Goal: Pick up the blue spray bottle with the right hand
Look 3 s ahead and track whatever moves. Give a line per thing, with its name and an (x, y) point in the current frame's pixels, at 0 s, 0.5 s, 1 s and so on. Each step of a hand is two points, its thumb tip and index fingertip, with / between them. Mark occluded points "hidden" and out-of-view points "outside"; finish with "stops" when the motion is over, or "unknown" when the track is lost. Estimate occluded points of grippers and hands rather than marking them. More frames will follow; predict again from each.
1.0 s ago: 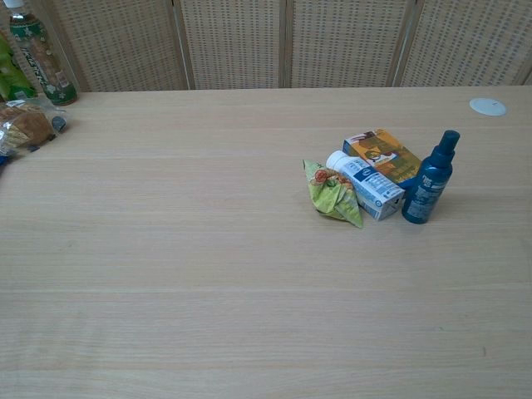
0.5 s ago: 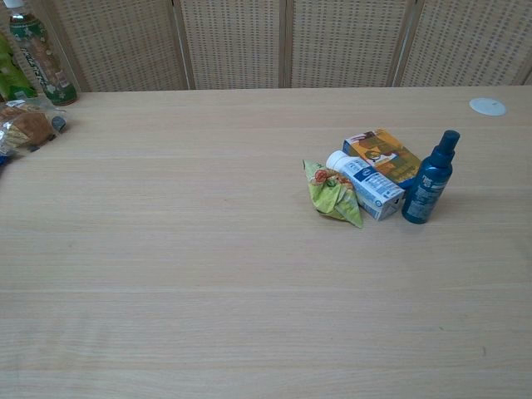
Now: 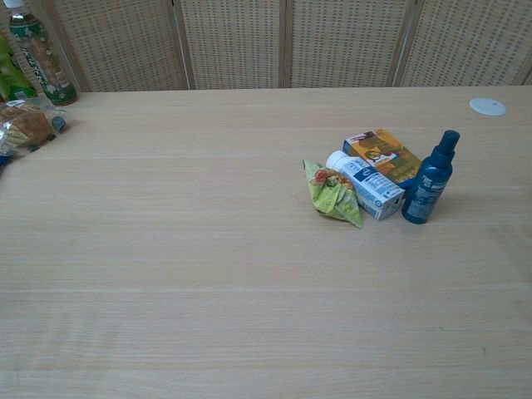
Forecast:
blue spray bottle: (430, 181) (430, 181) (430, 181) (431, 181) (438, 155) (432, 72) (420, 0)
orange and blue box: (384, 160) (384, 160) (384, 160) (386, 164) (393, 174) stops
green snack bag: (332, 194) (332, 194) (332, 194) (329, 194) (320, 195) stops
right robot hand: outside (502, 193)/(492, 111) (441, 200)/(439, 131) (412, 193)/(418, 140) (413, 157)/(425, 137) (414, 126)/(425, 108) outside

